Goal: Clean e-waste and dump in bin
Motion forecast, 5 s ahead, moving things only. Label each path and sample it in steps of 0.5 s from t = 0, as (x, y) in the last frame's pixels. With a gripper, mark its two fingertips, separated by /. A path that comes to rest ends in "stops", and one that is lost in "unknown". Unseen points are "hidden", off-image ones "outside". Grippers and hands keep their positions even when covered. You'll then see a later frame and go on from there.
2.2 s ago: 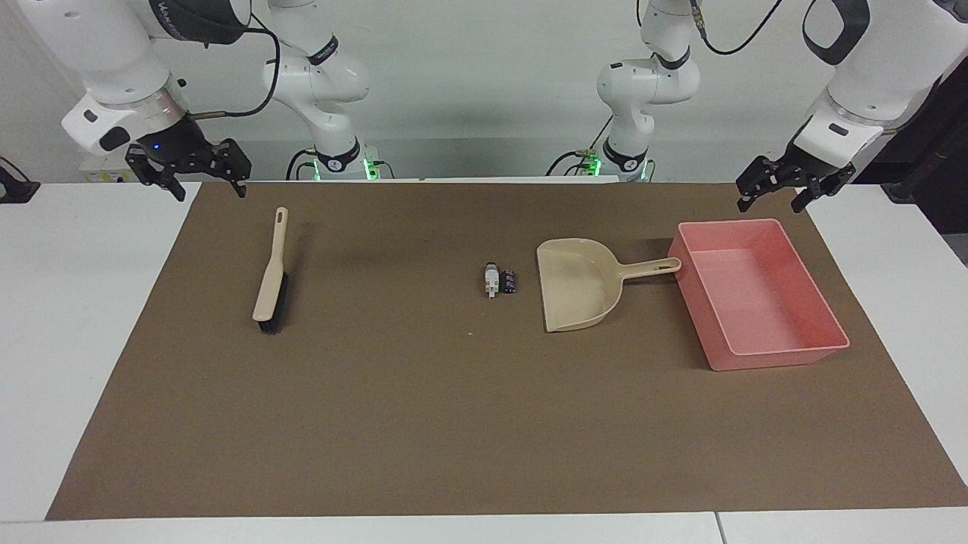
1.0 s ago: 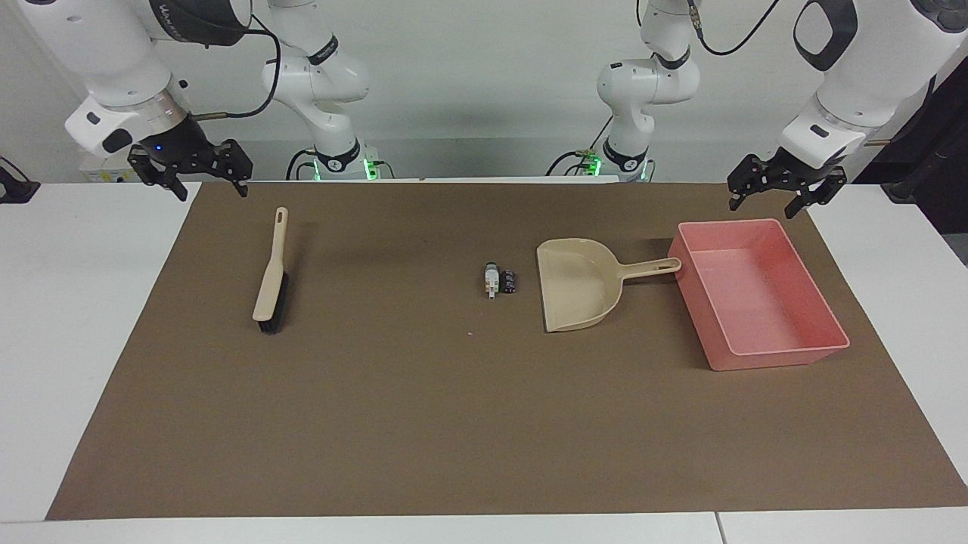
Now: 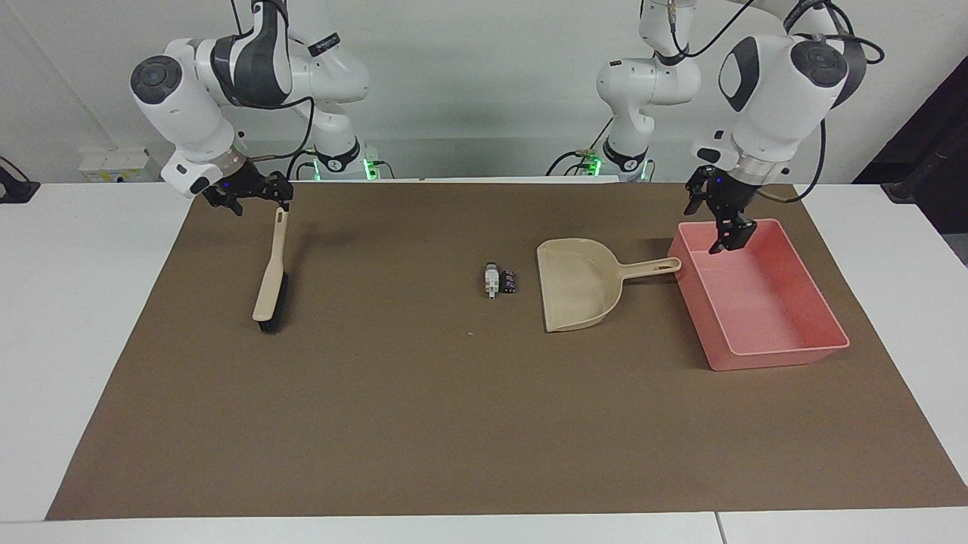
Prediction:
beige hand brush: (272, 277) (272, 277) (272, 277) (272, 277) (272, 277) (272, 277) (272, 277) (273, 277) (285, 273) (333, 260) (391, 246)
robot's left gripper: (692, 215)/(716, 250) (638, 255)/(652, 289) (633, 257)/(646, 290) (631, 257)/(643, 287) (629, 267)/(635, 282) (629, 268)/(634, 280) (643, 264)/(647, 276) (628, 262)/(630, 274) (620, 260)/(622, 272) stops
robot's right gripper: (242, 213)/(285, 209) (243, 236)/(283, 232) (251, 242)/(287, 238) (257, 243)/(290, 240) (262, 244)/(287, 241) (264, 243)/(288, 241) (266, 243)/(289, 241) (271, 243)/(285, 242) (275, 241)/(286, 240) (328, 218)/(340, 218) (394, 206)/(405, 206)

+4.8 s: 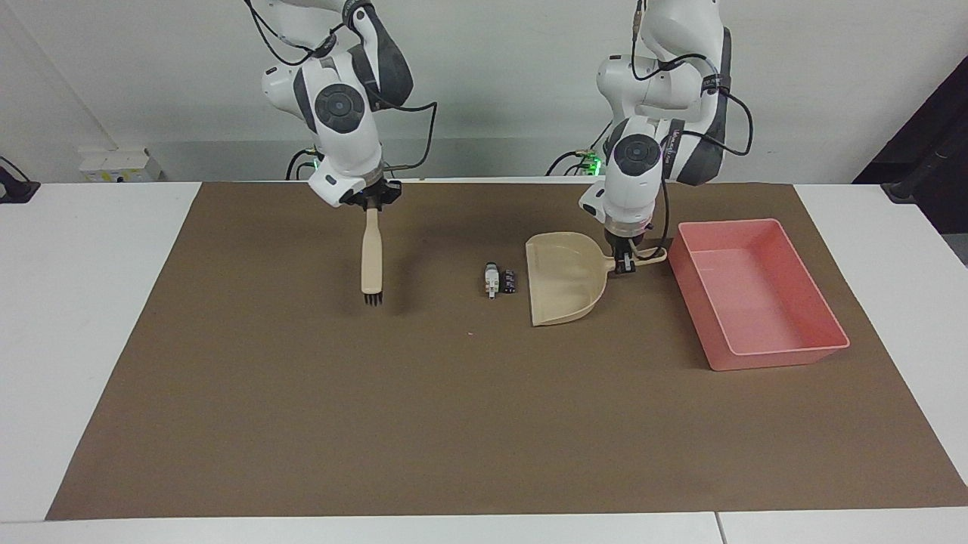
beige hand brush: (372, 249) (410, 242) (432, 249) (446, 261) (462, 264) (482, 264) (496, 263) (513, 264) (523, 264) (528, 263) (504, 256)
white and orange electronic part: (492, 280) (492, 280) (492, 280) (492, 280) (492, 280) (496, 280) (510, 280) (528, 280) (540, 280) stops
small black electronic part: (508, 281) (508, 281) (508, 281) (508, 281) (508, 281) (508, 281) (523, 281) (540, 280) (582, 277) (585, 277) (575, 278)
robot's right gripper: (366, 209)/(378, 209) (414, 205)/(425, 205) (426, 213)/(437, 212) (438, 224)/(448, 224) (455, 228)/(465, 227) (475, 230)/(486, 230) (490, 228)/(500, 228) (511, 231)/(521, 231) (521, 231)/(531, 231) (530, 229)/(540, 229) (504, 220)/(515, 221)

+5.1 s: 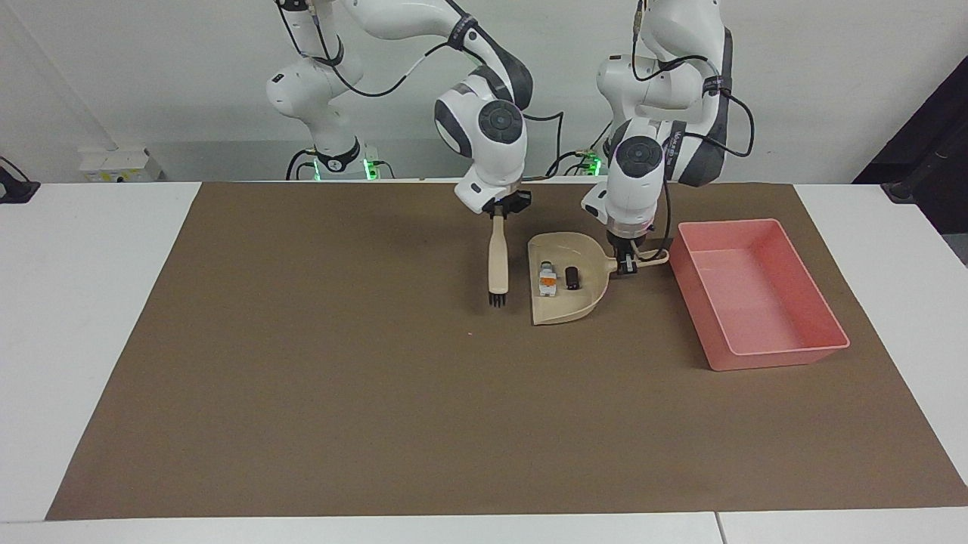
beige hand brush: (498, 254) (393, 253) (298, 260) (271, 273) stops
beige dustpan: (578, 275) (586, 272) (622, 261) (706, 255) (788, 252) (825, 264) (813, 278) (811, 275) (789, 261) (706, 262) (613, 280)
white and orange electronic part: (548, 278) (551, 276) (586, 264) (671, 258) (760, 258) (793, 274) (754, 311) (734, 335) (741, 342) stops
small black electronic part: (572, 278) (568, 275) (602, 263) (702, 255) (799, 244) (827, 257) (763, 290) (722, 303) stops
robot's left gripper: (619, 262)/(621, 273) (627, 260)/(630, 272) (666, 247)/(670, 260) (758, 235)/(767, 247) (838, 220)/(850, 232) (875, 230)/(887, 242) (870, 247)/(880, 261) (869, 244)/(879, 258) (859, 218)/(868, 232) (768, 245)/(774, 258) (648, 266)/(651, 279)
robot's right gripper: (492, 217)/(503, 217) (393, 209)/(404, 209) (299, 219)/(311, 218) (274, 235)/(285, 235) (269, 244)/(280, 243) (268, 244)/(279, 243) (269, 243)/(281, 243) (271, 243)/(282, 242) (270, 244)/(281, 243) (260, 244)/(288, 242) (241, 242)/(284, 239)

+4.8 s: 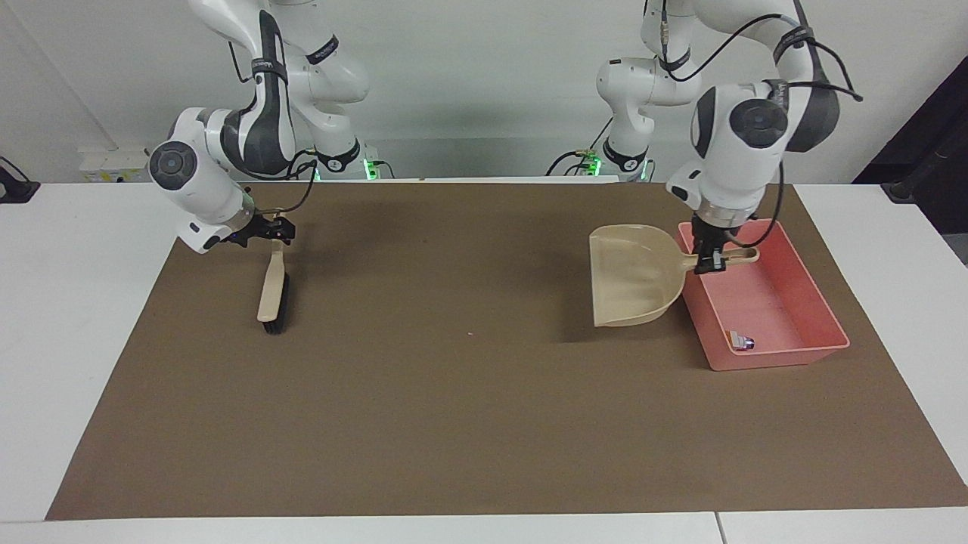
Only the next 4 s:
beige dustpan: (647, 272) (579, 289) (560, 289) stops
robot's left gripper: (702, 258)/(705, 271) (621, 275)/(623, 288) (601, 277)/(602, 289) (593, 270)/(599, 290) (617, 242)/(646, 269) (647, 248)/(692, 252) (718, 229)/(764, 228) (747, 206)/(795, 204) (744, 200)/(791, 199)
robot's right gripper: (248, 244)/(287, 242) (228, 241)/(274, 238) (184, 208)/(238, 207) (161, 176)/(218, 177) (161, 194)/(218, 195) stops

